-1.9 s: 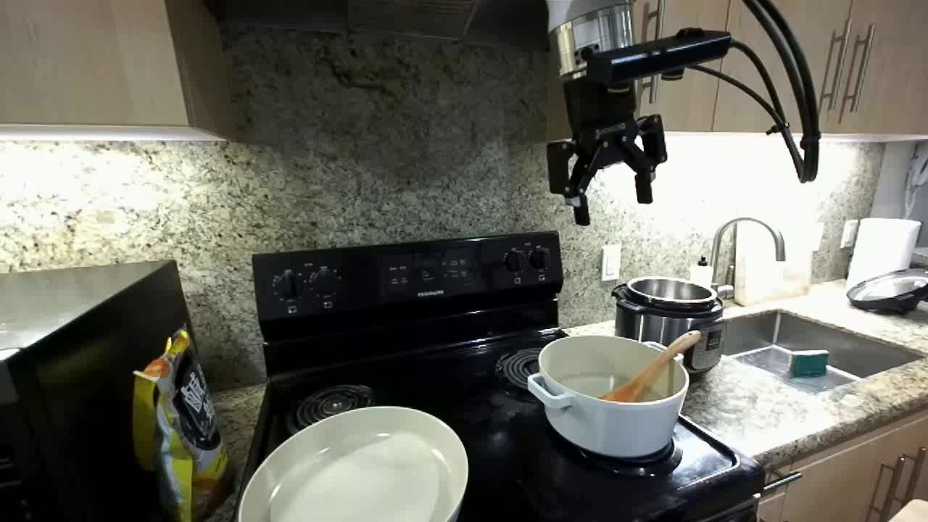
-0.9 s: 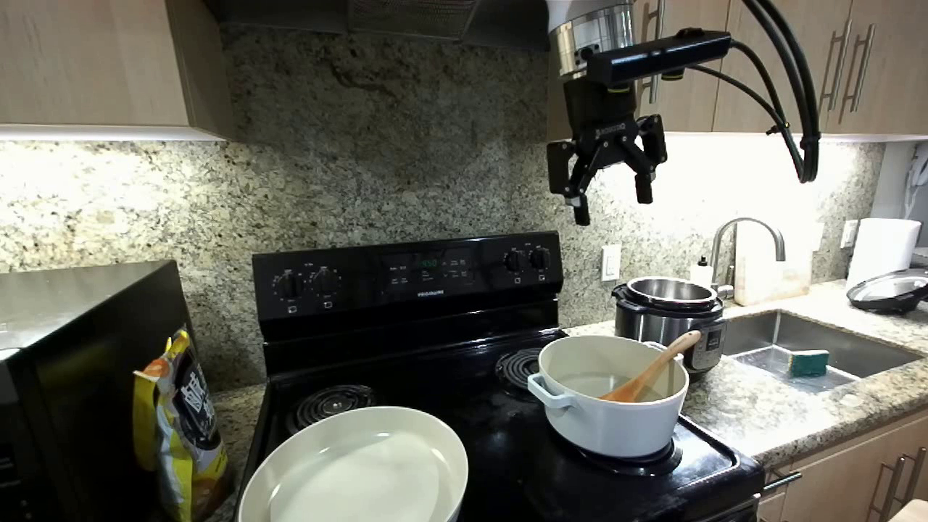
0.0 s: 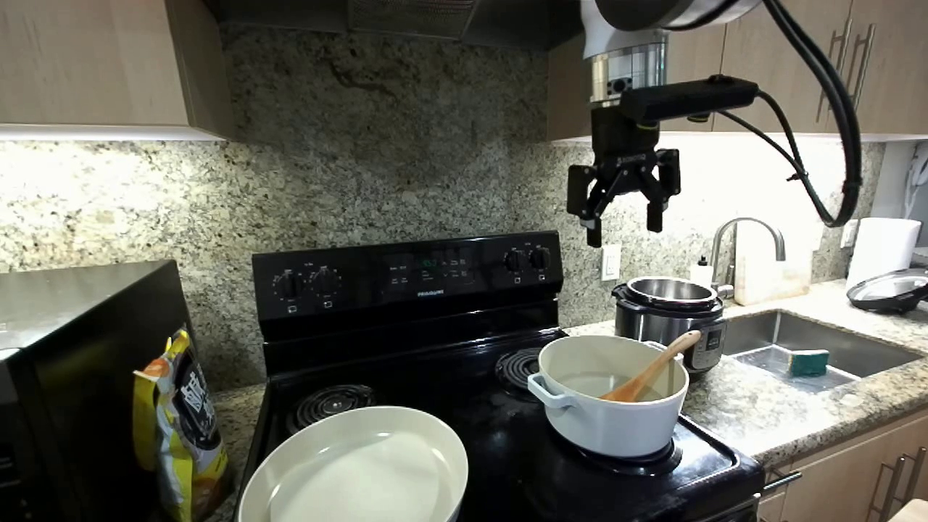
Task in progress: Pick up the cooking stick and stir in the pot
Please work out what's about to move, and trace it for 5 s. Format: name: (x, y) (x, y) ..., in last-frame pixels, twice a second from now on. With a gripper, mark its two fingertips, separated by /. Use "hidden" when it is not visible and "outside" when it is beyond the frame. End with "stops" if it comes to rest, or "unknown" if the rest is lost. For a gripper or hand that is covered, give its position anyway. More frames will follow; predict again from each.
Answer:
gripper: (653, 232)/(597, 246) (720, 265)/(662, 271) (736, 257)/(677, 259) (765, 247)/(707, 242) (765, 263)/(712, 256) (761, 264)/(710, 258) (779, 276)/(727, 269) (772, 307)/(724, 303) (752, 336)/(711, 331) (718, 343)/(686, 334) (712, 347)/(682, 336)

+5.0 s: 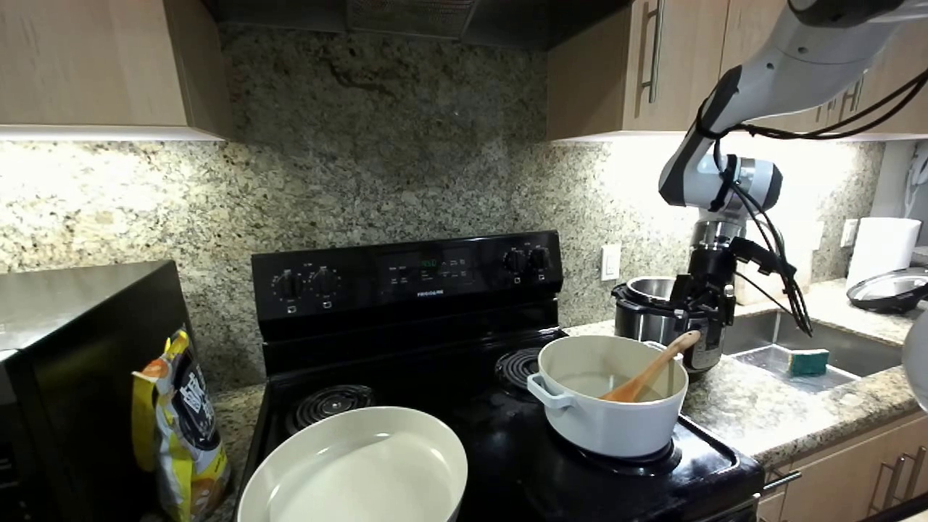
gripper: (712, 347)/(682, 336) (688, 351)/(661, 340) (688, 355)/(662, 344) (689, 369)/(669, 356) (684, 358)/(671, 350) (691, 356)/(670, 342) (698, 364)/(678, 351) (696, 364)/(688, 358) (693, 357)/(692, 356) (699, 353)/(688, 346) (711, 351)/(689, 336)

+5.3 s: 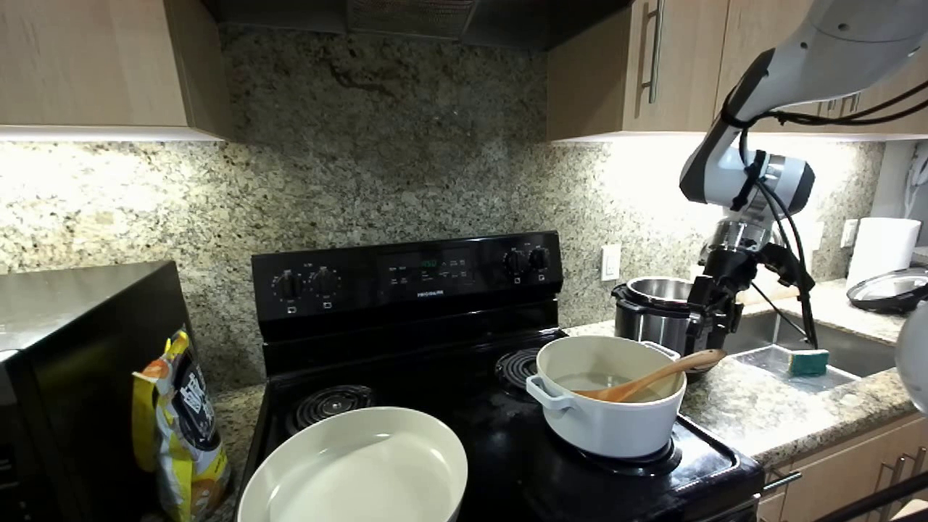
gripper: (714, 353)/(693, 340) (707, 358)/(698, 353) (711, 360)/(702, 356) (714, 359)/(699, 350) (709, 362)/(695, 354) (713, 373)/(707, 369) (712, 373)/(711, 373) (713, 370)/(708, 366) (714, 363)/(704, 356) (712, 364)/(706, 361) (715, 365)/(711, 363)

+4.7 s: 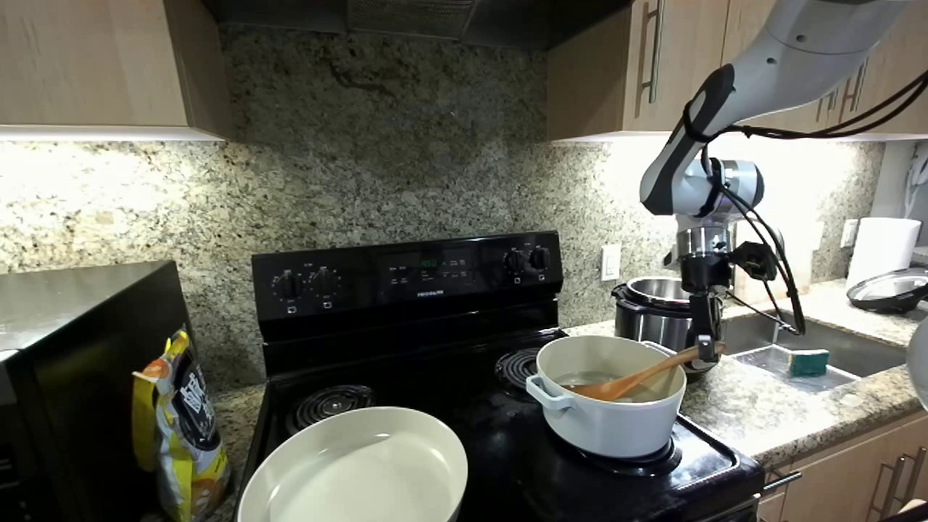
wooden spoon: (641, 376) (641, 376) (647, 368) (658, 358) (648, 354) (640, 355) (635, 380) (634, 394) stops
gripper: (712, 364)/(708, 362) (715, 365)/(712, 362) (725, 355)/(721, 353) (736, 332)/(728, 333) (720, 329)/(709, 330) (705, 329)/(694, 332) (697, 341)/(688, 345) (701, 343)/(693, 347) (699, 348)/(675, 359) (730, 334)/(686, 349) (728, 332)/(681, 347)

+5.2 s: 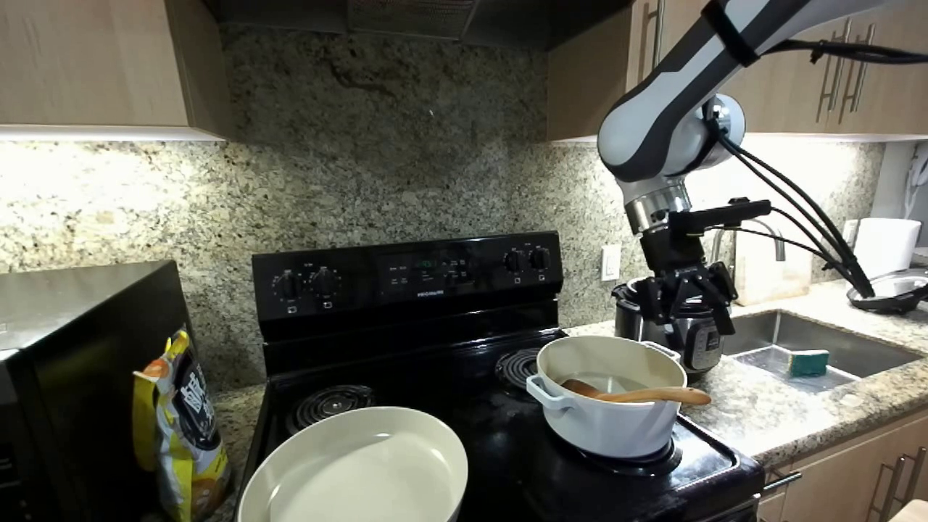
gripper: (727, 336)/(680, 351) (712, 365)/(664, 378) (709, 401)/(658, 411) (711, 404)/(658, 409) (705, 410)/(675, 412) (699, 411)/(681, 412) (699, 407)/(682, 408) (697, 387)/(681, 388) (681, 380)/(667, 381) (679, 391)/(667, 394) (699, 407)/(686, 410)

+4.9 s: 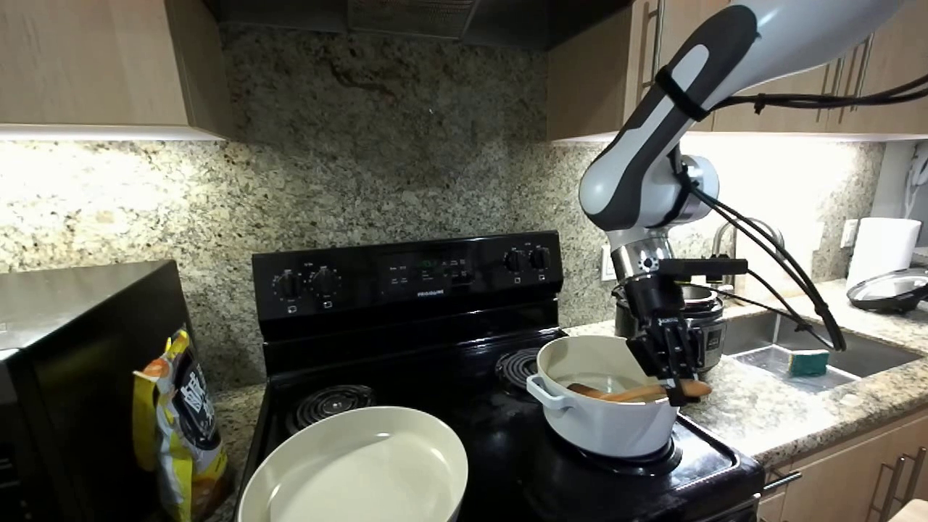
wooden spoon: (637, 393) (646, 389) (635, 376) (625, 373) (635, 373) (634, 367) (628, 362) (621, 367) (624, 374) (636, 372) (645, 368)
gripper: (692, 404)/(680, 408) (702, 400)/(687, 400) (681, 376)/(666, 374) (671, 371)/(656, 369) (684, 373)/(668, 370) (679, 364)/(663, 359) (666, 358)/(650, 353) (655, 369)/(640, 365) (663, 383)/(648, 382) (676, 376)/(660, 375) (686, 359)/(669, 357)

